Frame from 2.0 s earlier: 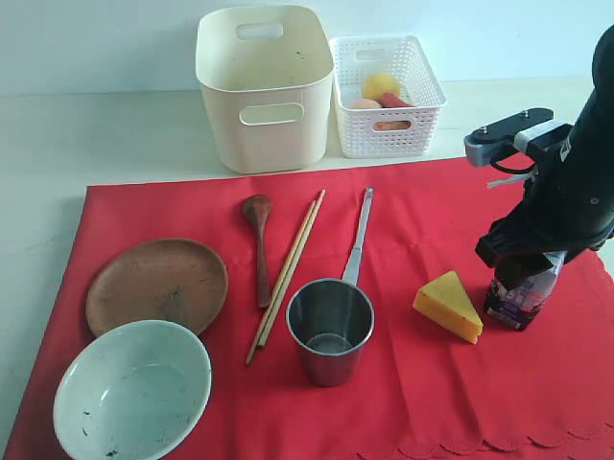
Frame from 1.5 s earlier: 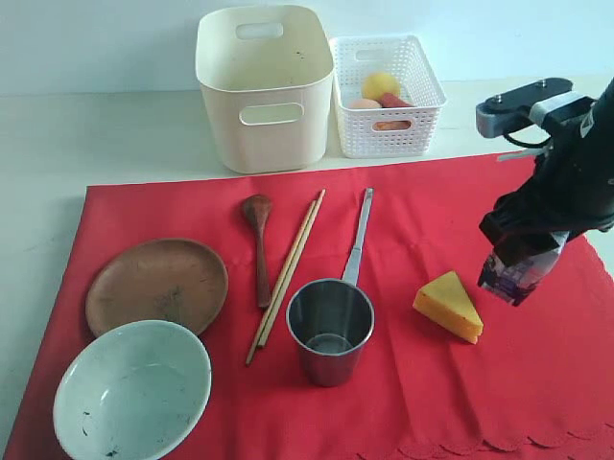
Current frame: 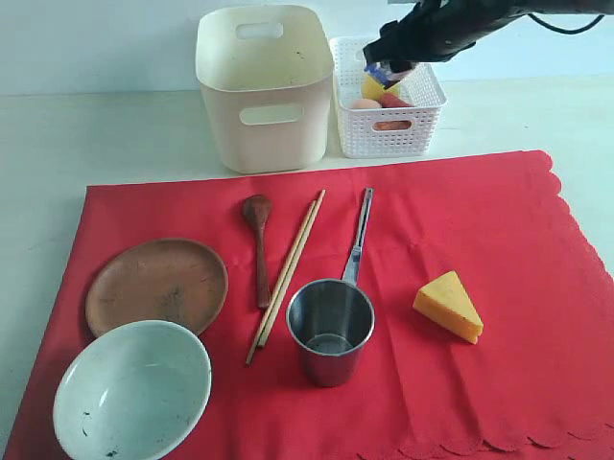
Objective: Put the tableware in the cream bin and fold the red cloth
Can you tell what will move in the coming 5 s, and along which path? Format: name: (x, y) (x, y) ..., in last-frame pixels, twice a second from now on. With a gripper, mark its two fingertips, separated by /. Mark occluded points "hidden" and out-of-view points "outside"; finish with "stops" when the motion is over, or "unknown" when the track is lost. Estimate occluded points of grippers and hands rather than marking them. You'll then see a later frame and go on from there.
small blue and white milk carton: (394, 67) (391, 85) (388, 103) stops
yellow cheese wedge: (449, 307) (449, 307) (449, 307) (449, 307) (449, 307) (449, 307) (449, 307) (449, 307) (449, 301) (443, 265) (437, 228)
robot's right gripper: (381, 62)/(424, 47) (378, 51)/(422, 43) outside outside (449, 31)/(449, 31) (477, 172)/(478, 172) (448, 298)/(505, 290) (416, 308)/(471, 294) (419, 303)/(461, 286) (417, 299)/(458, 284) (402, 211)/(445, 198)

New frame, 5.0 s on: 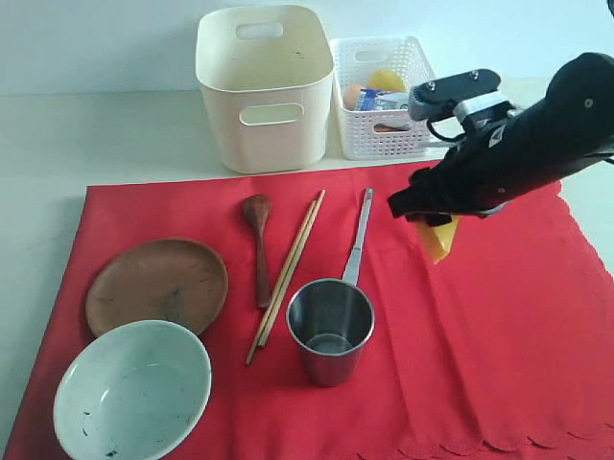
yellow cheese wedge: (437, 228) (395, 94) (389, 46) (394, 60) (390, 75) (366, 103) (362, 109) (362, 109) (362, 109) hidden hidden
robot's right gripper: (402, 211)/(445, 198) (363, 46)/(408, 35) (368, 18)/(408, 12) (372, 56)/(410, 54) (371, 53)/(411, 51) (367, 51)/(416, 48) outside (380, 25)/(381, 24) (312, 129)/(313, 129) (306, 211)/(306, 210) (306, 273)/(344, 237)

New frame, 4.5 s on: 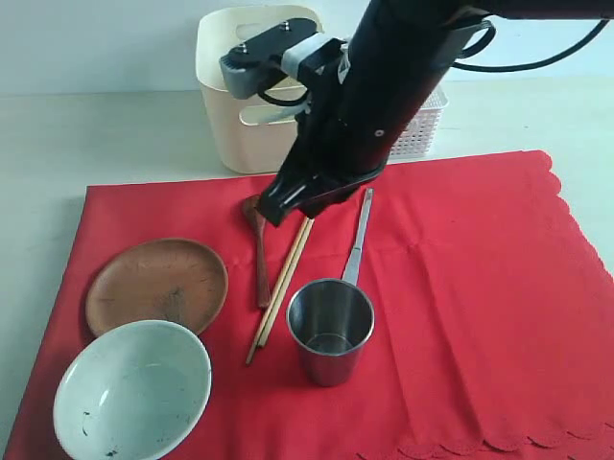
steel cup: (330, 332) (330, 332) (330, 332) (329, 320) (325, 285) (304, 172) (260, 47) (242, 31) (259, 53) (259, 81) (249, 87)
robot's right gripper: (306, 211)/(306, 210) (306, 273)/(344, 237) (319, 312)/(351, 273) (340, 302)/(342, 299) (337, 275)/(339, 272) (318, 162)/(320, 160) (276, 0)/outside (278, 23)/(280, 22) (269, 33)/(292, 23) (263, 40)/(308, 22) (317, 1)/outside

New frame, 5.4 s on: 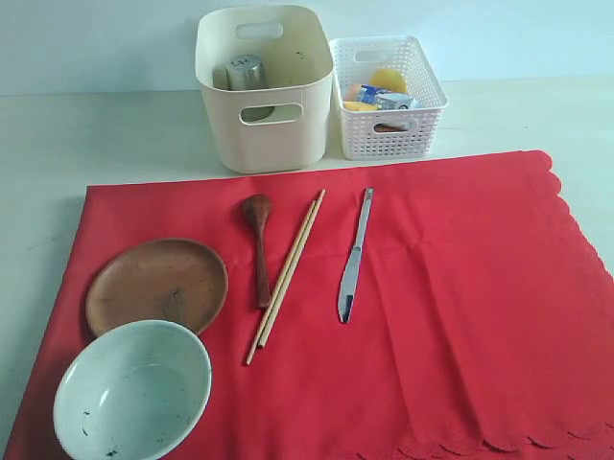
steel table knife: (354, 256) (354, 256) (354, 256) (355, 256) (360, 256) (364, 254) (367, 240) (341, 163) (294, 80) (258, 31) (264, 98)
robot's right gripper: outside (380, 112)/(380, 112) (367, 199)/(378, 198) (343, 231)/(374, 229) (342, 240)/(368, 238) (352, 239)/(361, 239) (353, 216)/(363, 216) (324, 127)/(334, 128) outside outside outside

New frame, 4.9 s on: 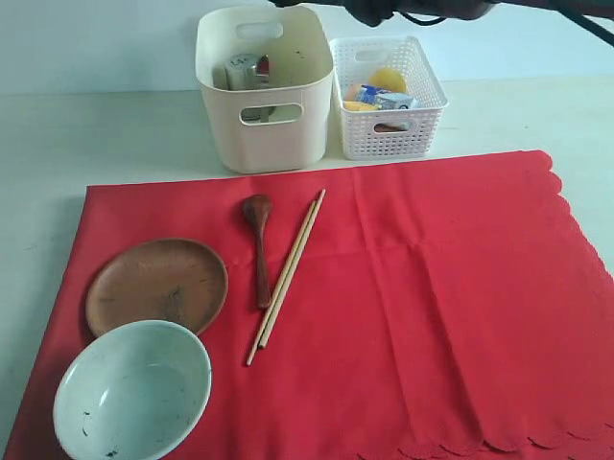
steel table knife: (264, 96) (266, 108) (266, 108) (266, 108) hidden hidden hidden hidden (266, 108) stops
pale green bowl: (132, 391) (132, 391) (132, 391) (132, 391) (132, 391) (132, 391) (128, 397) (94, 363) (128, 135) (211, 2) (269, 6)
robot's right gripper: outside outside (328, 7)/(328, 7) (288, 38)/(289, 37) (215, 175)/(215, 175) (159, 305)/(173, 291) (169, 366)/(189, 345) (143, 324)/(147, 320) (177, 87)/(181, 85) outside outside

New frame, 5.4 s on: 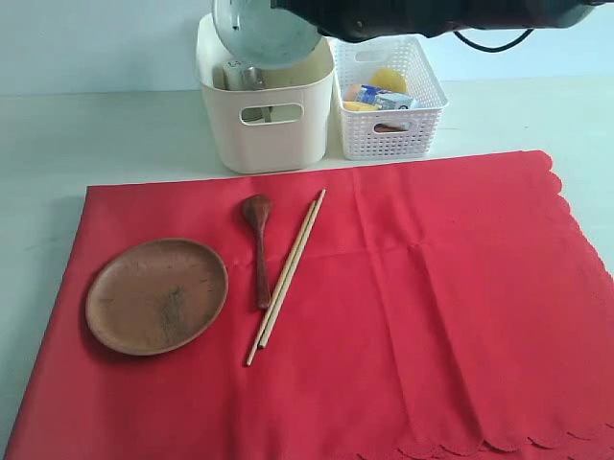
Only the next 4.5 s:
pale green bowl: (268, 23) (276, 57) (283, 92) (285, 99) (285, 99) hidden hidden hidden hidden hidden
dark wooden spoon: (259, 245) (259, 245) (259, 245) (259, 245) (259, 245) (259, 245) (259, 245) (258, 242) (258, 236) (257, 230)
pair of light wooden chopsticks: (287, 274) (287, 274) (287, 274) (287, 274) (287, 274) (287, 274) (287, 274) (293, 275) (303, 276) (313, 277)
robot's right gripper: (312, 14)/(317, 15) (292, 8)/(336, 16) outside (338, 39)/(380, 36) (284, 104)/(289, 102) (244, 211)/(250, 208) (247, 244)/(275, 231) (249, 261)/(275, 248) (246, 260)/(272, 247) (259, 255)/(265, 252)

